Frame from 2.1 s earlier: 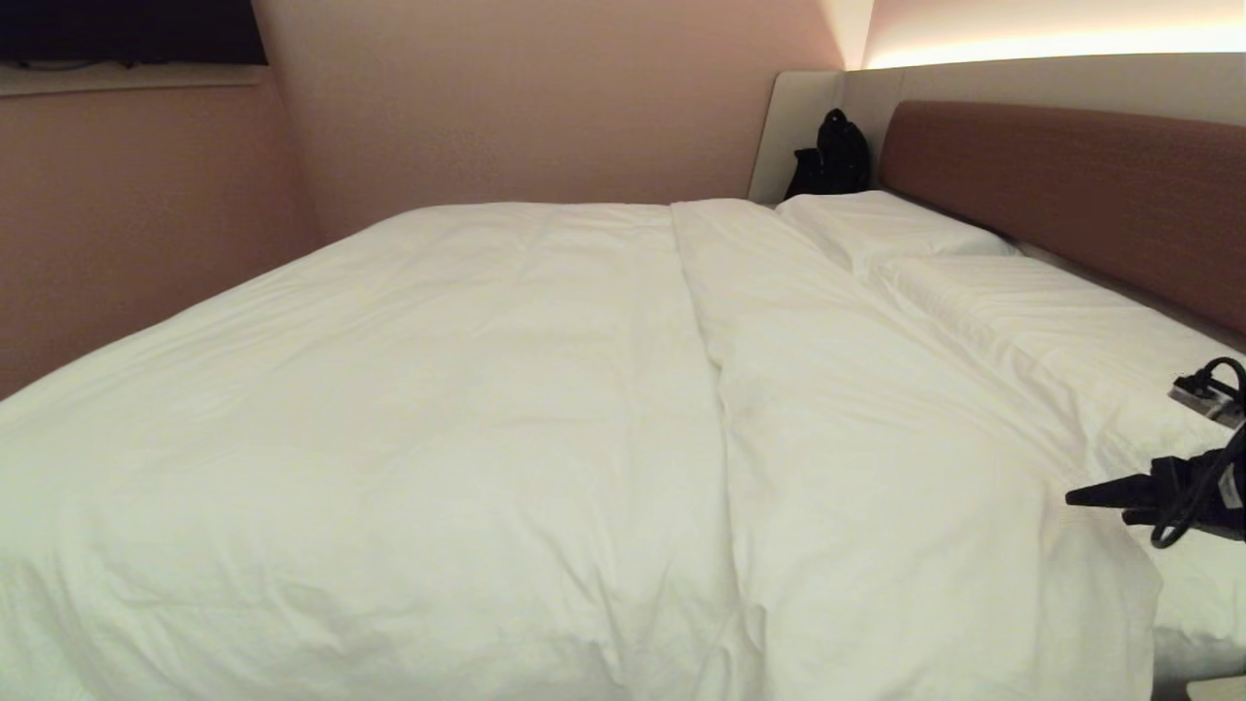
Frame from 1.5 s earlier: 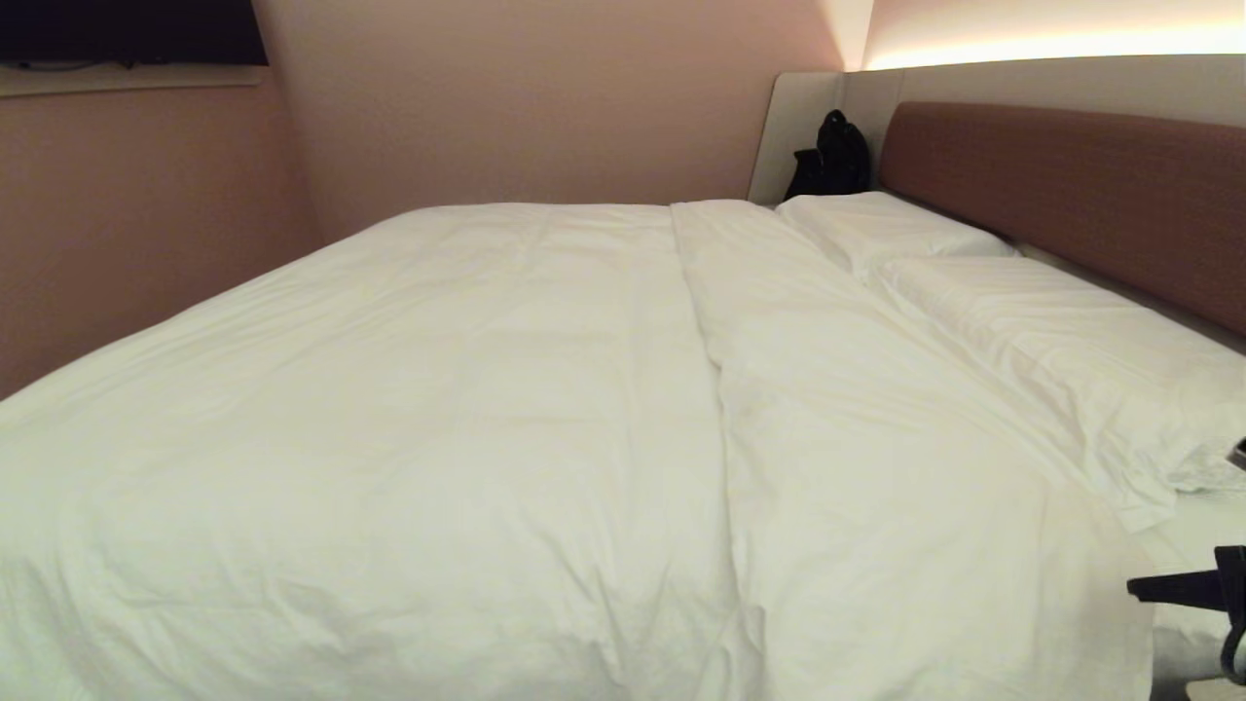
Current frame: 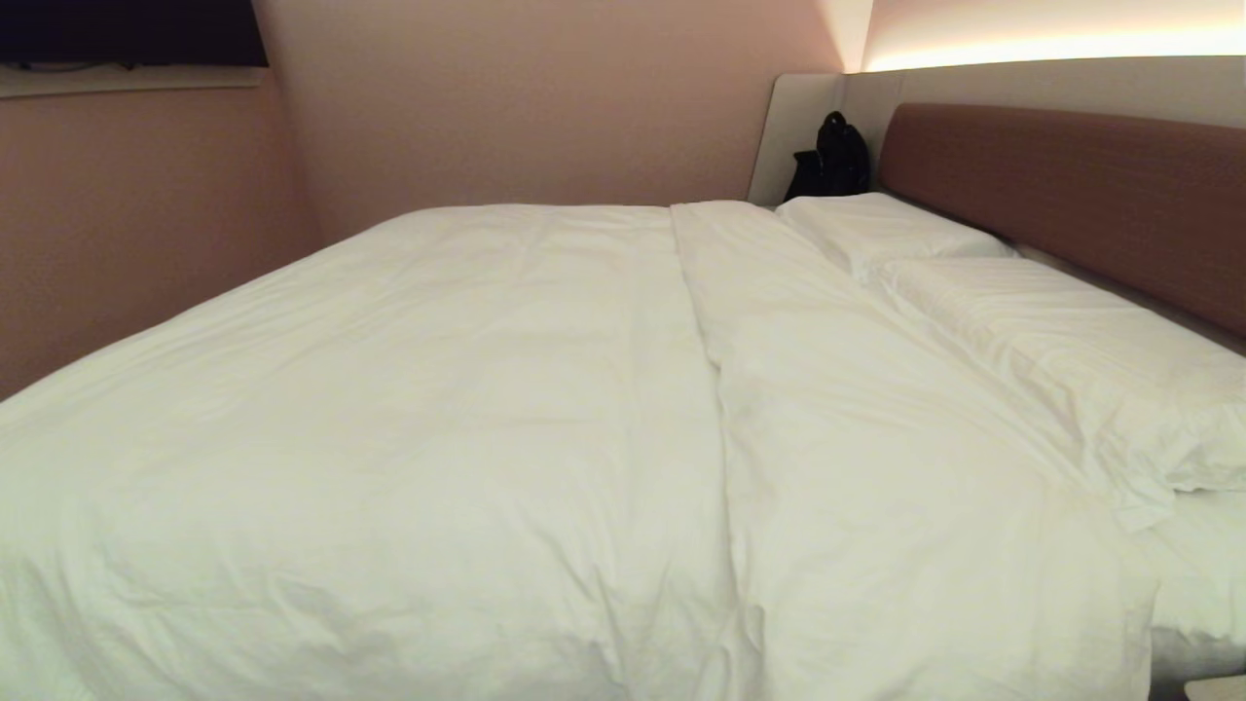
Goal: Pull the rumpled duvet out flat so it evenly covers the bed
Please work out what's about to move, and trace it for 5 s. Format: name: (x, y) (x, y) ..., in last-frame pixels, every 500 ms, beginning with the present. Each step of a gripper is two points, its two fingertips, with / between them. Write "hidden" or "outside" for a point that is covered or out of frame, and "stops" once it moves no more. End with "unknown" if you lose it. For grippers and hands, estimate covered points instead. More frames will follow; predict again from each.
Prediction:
white duvet: (574, 487) (574, 487) (568, 482) (555, 470) (541, 451) (535, 434) stops
robot's right gripper: outside outside outside outside outside outside outside outside (1189, 651)/(1190, 651) (1163, 586)/(1163, 586) (1122, 501)/(1122, 501)

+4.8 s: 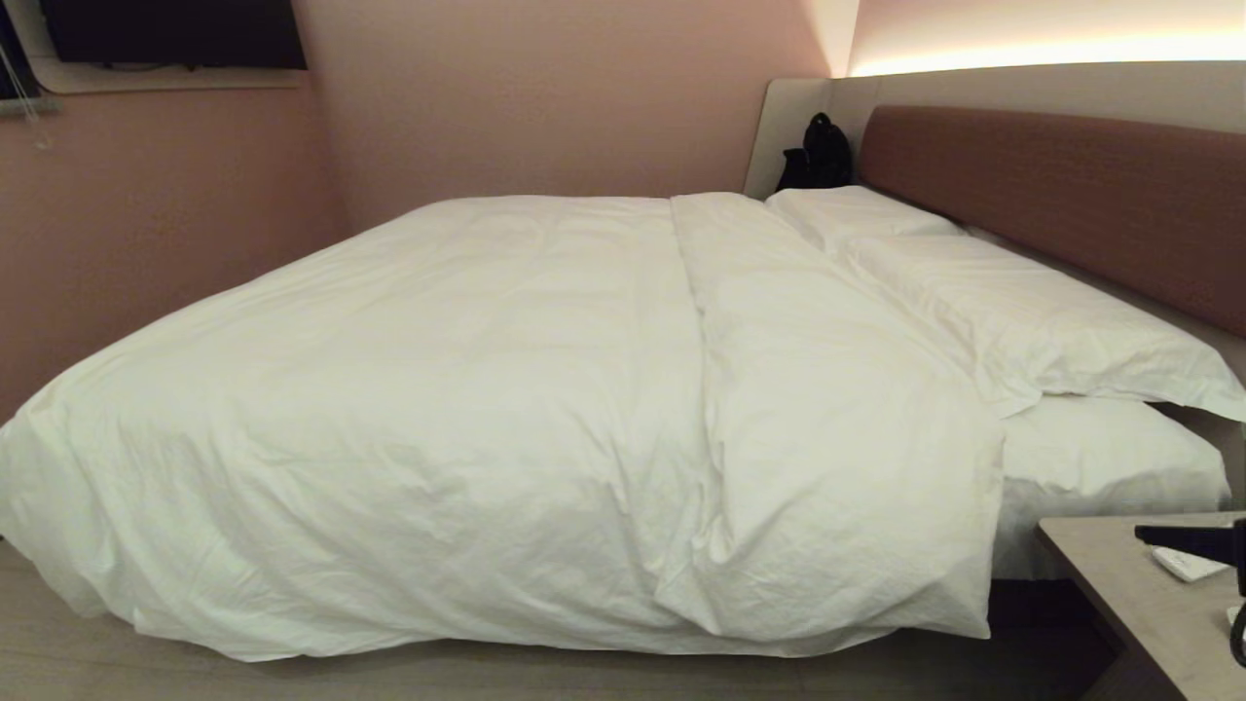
robot's right gripper: (1137, 537)/(1137, 537) (1158, 473)/(1159, 472) outside outside outside outside outside outside outside stops

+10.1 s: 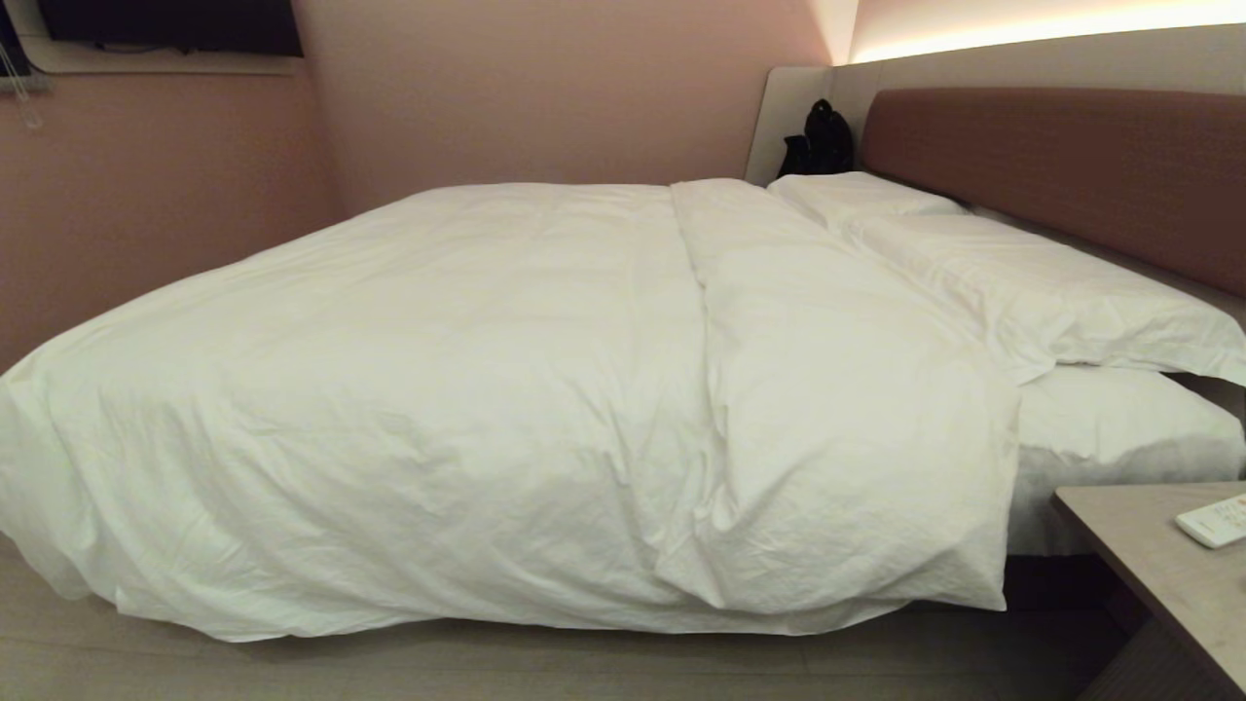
robot's right gripper: outside outside outside outside outside outside outside outside (1124, 437)/(1125, 437) (1029, 345)/(1029, 345) (1022, 380)/(1022, 380)

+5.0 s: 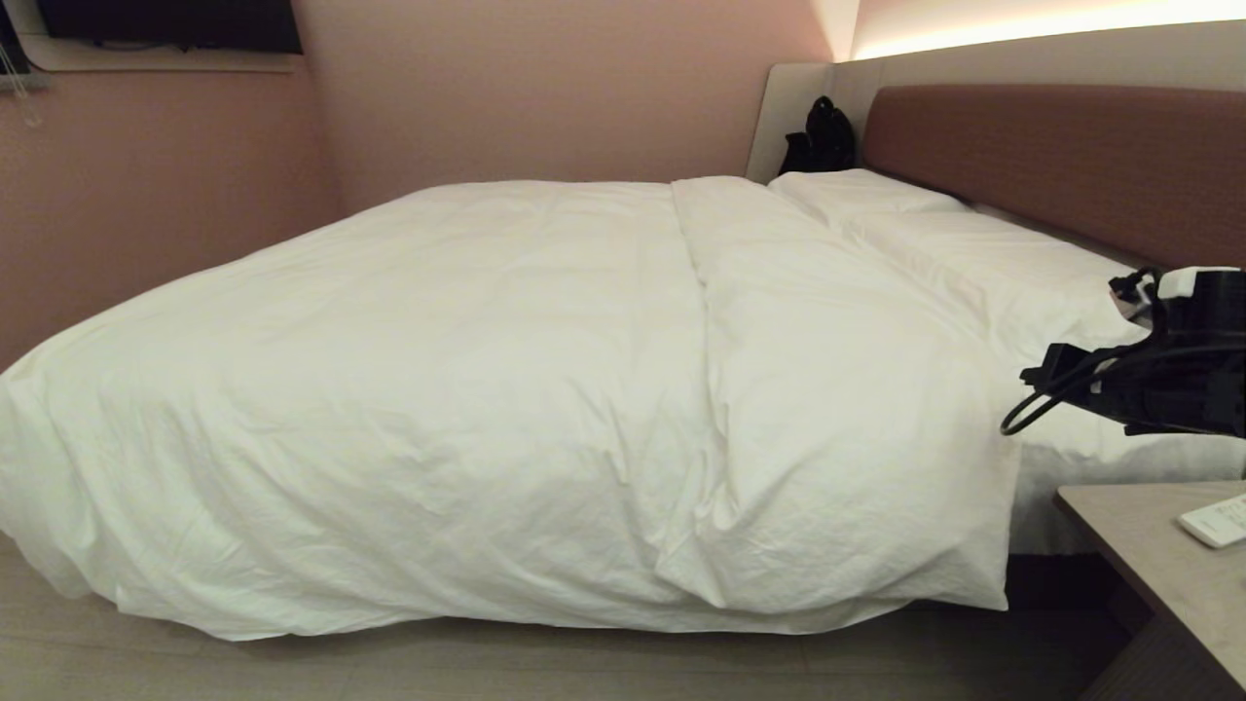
robot's right gripper: (1022, 380)/(1022, 380) (1001, 417)/(1001, 417) (998, 428)/(998, 428) (983, 451)/(1018, 460) (975, 504)/(1025, 499) (959, 525)/(1005, 508) (943, 527)/(990, 507) (927, 537)/(974, 516) (928, 546)/(959, 533) (941, 543)/(941, 543) (955, 544)/(955, 544)

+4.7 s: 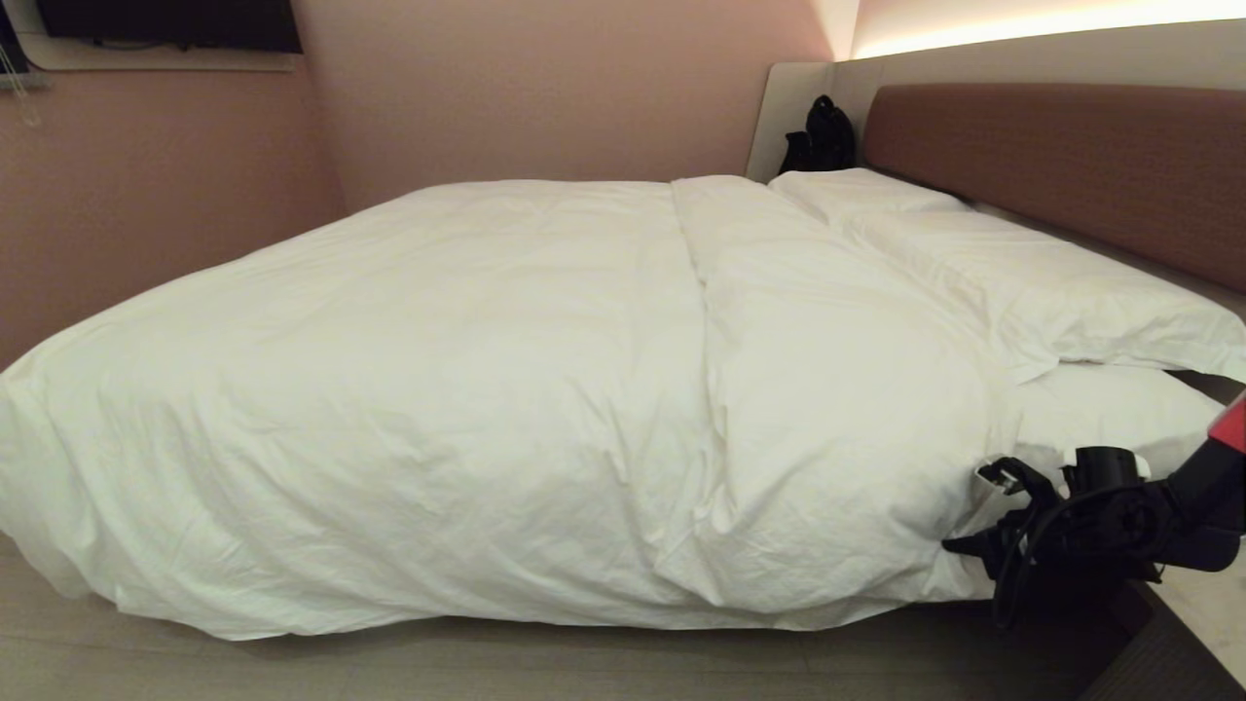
robot's right gripper: (942, 544)/(942, 544) (966, 547)/(966, 547) (1031, 576)/(1031, 576) (1057, 615)/(1057, 615) (1038, 611)/(1038, 611) (1034, 619)/(1034, 619) (1022, 583)/(1022, 583) (991, 588)/(991, 587) (976, 604)/(977, 561) (960, 597)/(964, 534) (950, 594)/(955, 526)

